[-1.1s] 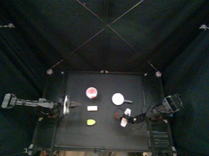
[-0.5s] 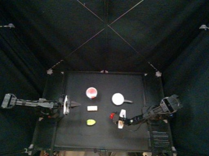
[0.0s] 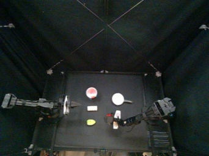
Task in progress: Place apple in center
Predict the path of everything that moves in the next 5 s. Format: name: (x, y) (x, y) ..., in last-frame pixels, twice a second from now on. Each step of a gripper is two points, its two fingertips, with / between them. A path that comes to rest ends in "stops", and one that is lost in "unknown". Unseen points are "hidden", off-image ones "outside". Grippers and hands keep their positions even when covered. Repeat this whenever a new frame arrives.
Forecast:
robot's right gripper: (109, 121)/(110, 114) (107, 120)/(108, 113) (106, 120)/(107, 114) (105, 120)/(106, 113) (105, 120)/(106, 113) (105, 120)/(106, 113) (107, 120)/(108, 112) (107, 120)/(108, 112) (107, 121)/(108, 114) (107, 122)/(108, 115) (107, 123)/(108, 116)

